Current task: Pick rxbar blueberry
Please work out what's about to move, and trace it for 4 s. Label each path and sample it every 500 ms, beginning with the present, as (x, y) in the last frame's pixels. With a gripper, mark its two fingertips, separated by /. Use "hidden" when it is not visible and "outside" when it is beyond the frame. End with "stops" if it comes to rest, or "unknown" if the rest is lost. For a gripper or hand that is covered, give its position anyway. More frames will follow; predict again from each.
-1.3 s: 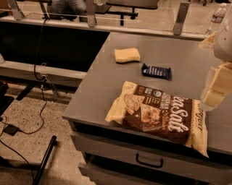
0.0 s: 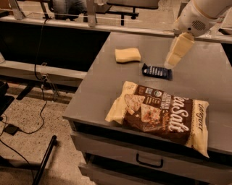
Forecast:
robot gripper with yellow fingers: (168, 67)/(174, 28) (163, 64)/(171, 31) (159, 62)/(168, 38) (159, 66)/(166, 47) (157, 73)/(162, 55) (156, 77)/(162, 58) (155, 76)/(158, 63) (154, 77)/(157, 66) (153, 77)/(156, 68)

